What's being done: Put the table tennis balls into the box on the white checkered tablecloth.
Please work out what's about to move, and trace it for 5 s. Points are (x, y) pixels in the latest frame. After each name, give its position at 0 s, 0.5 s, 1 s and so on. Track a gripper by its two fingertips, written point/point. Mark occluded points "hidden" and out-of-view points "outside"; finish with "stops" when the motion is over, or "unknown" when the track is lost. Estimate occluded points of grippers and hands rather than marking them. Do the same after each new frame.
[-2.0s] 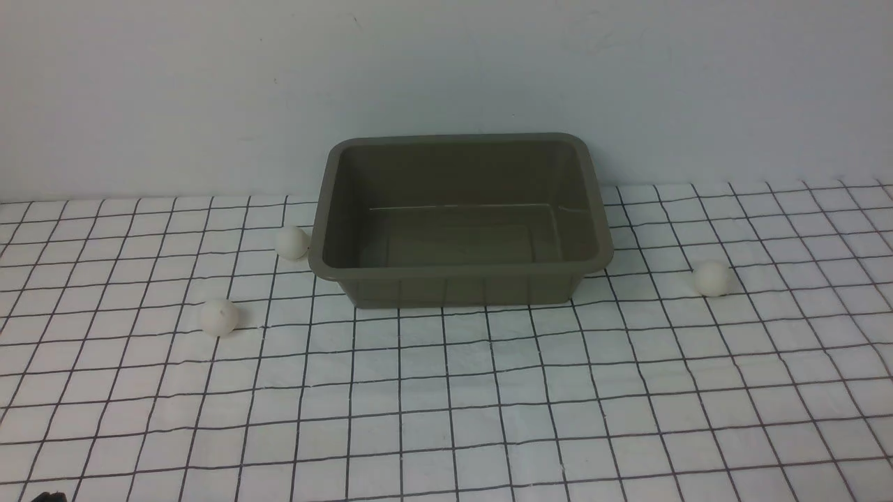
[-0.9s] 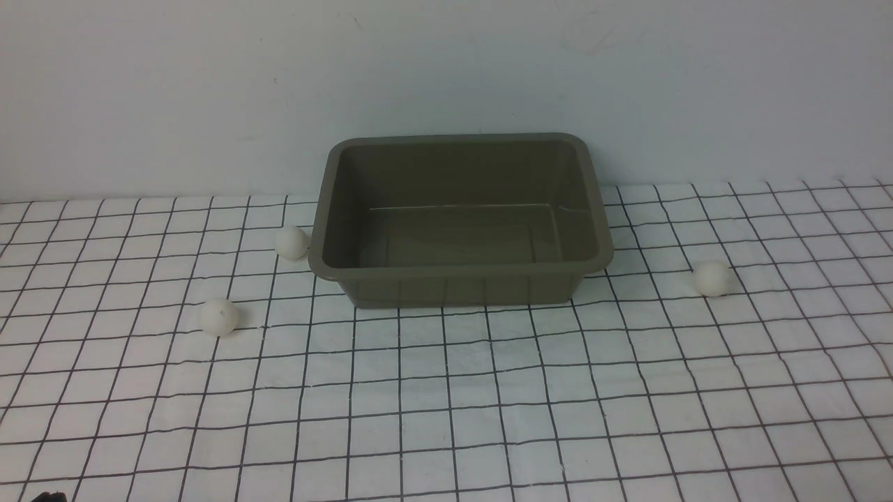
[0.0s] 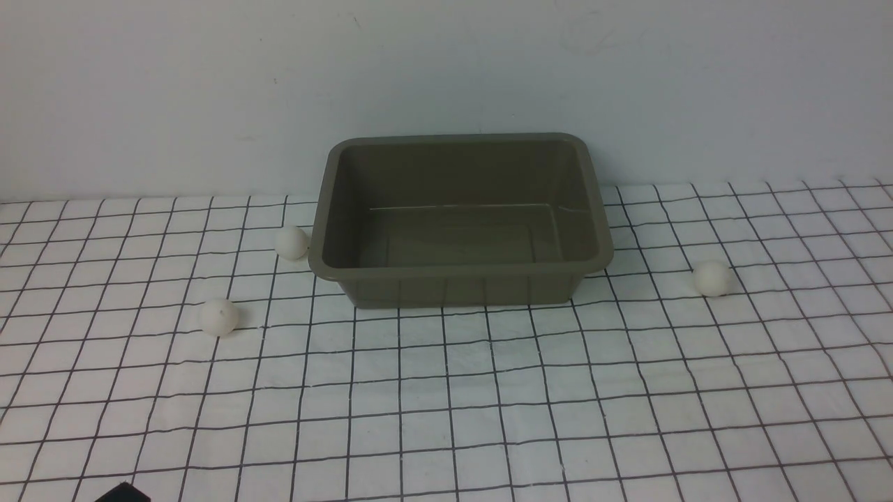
white table tennis ball: (713, 278) (713, 278) (713, 278) (713, 278) (713, 278) (713, 278) (713, 278) (714, 278) (685, 229) (601, 148) (525, 213)
robot's left gripper: (129, 495)/(129, 495) (74, 443)/(74, 443) (162, 389)/(162, 389) (160, 362)/(160, 362) (169, 333)/(169, 333) (165, 333)/(165, 333) (165, 333)/(165, 333) (165, 333)/(165, 333) (164, 335)/(164, 335) (146, 349)/(146, 349) (127, 343)/(129, 344)
robot's right gripper: outside outside outside (829, 232)/(830, 232) (756, 195)/(756, 194) (715, 205)/(735, 200) (693, 242)/(740, 231) (686, 273)/(732, 262) (701, 268)/(733, 260) (550, 162)/(581, 151) (505, 239)/(535, 225)

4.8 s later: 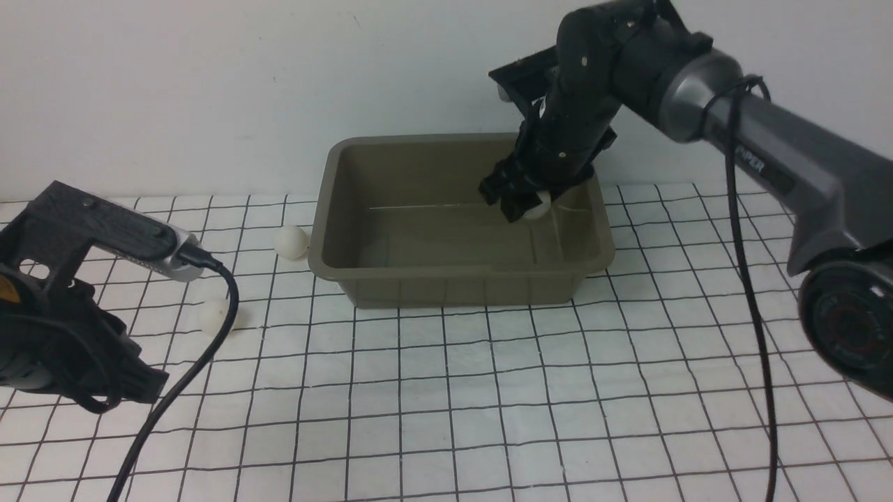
white table tennis ball: (534, 202) (510, 229) (485, 239) (464, 224) (463, 219) (477, 228) (491, 236) (506, 239) (510, 240) (505, 238) (503, 236)
white table tennis ball: (219, 317) (219, 317) (217, 317) (215, 318) (205, 303) (176, 266) (147, 229) (122, 224) (105, 223) (98, 223) (94, 222)
robot's left gripper: (127, 361)/(127, 361) (140, 298)/(170, 309) (200, 290)/(249, 302) (187, 293)/(236, 302) (187, 314)/(235, 320) (178, 230)/(228, 237) (124, 196)/(175, 203) (53, 187)/(105, 189) (75, 210)/(123, 210) (74, 232)/(120, 231) (84, 226)/(116, 225)
robot's right gripper: (510, 225)/(538, 211) (500, 223)/(541, 205) (531, 8)/outside outside stops

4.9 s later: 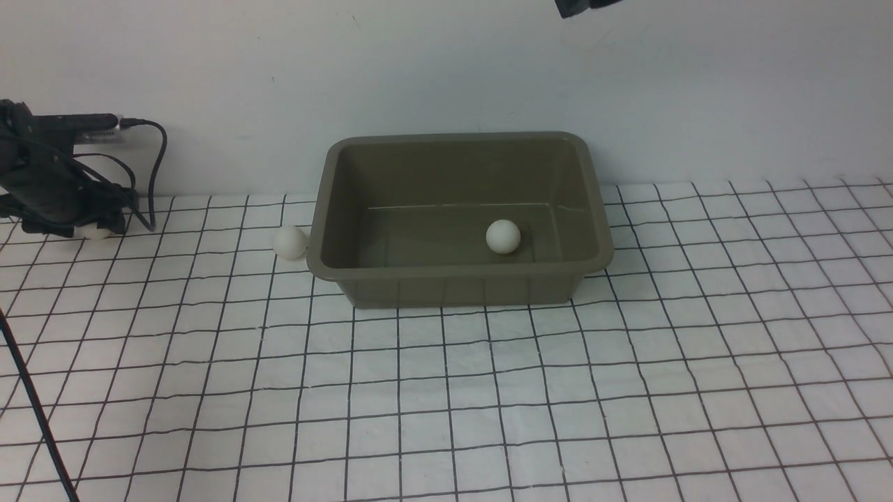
white table tennis ball: (96, 223) (82, 214) (175, 208) (285, 202) (390, 199) (417, 228) (443, 255) (457, 259) (471, 263) (463, 261) (451, 258)
white table tennis ball: (292, 243) (292, 243) (292, 243) (292, 243) (292, 243) (292, 243) (292, 243) (291, 243) (290, 243) (264, 234) (275, 197)
robot's left gripper: (84, 226)/(116, 225) (74, 222)/(107, 221) (159, 92)/(195, 95) (354, 128)/(384, 142) (386, 203)/(414, 214) (364, 164)/(411, 185) (235, 149)/(284, 154) (265, 225)/(309, 228) (272, 246)/(314, 248) (281, 243)/(307, 244) (222, 180)/(252, 185)
robot's right gripper: outside (562, 4)/outside (577, 18)/(610, 2) outside outside outside outside outside stops

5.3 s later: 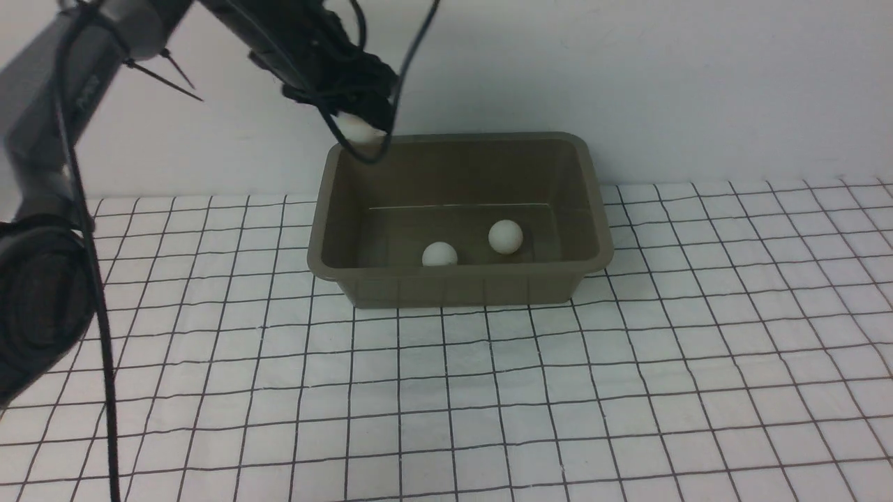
white table tennis ball: (440, 258) (432, 260) (430, 266) (428, 272) (420, 276) (399, 276) (411, 276) (427, 276) (428, 276) (422, 276) (418, 276)
white table tennis ball: (360, 124) (421, 225) (428, 219) (435, 212) (446, 208) (463, 209) (488, 208) (505, 208) (501, 208) (488, 209) (482, 209)
robot's left gripper: (380, 131)/(409, 140) (417, 206)/(450, 221) outside outside (62, 121)/(62, 121) (44, 222)/(44, 222) outside outside (19, 492)/(19, 492) stops

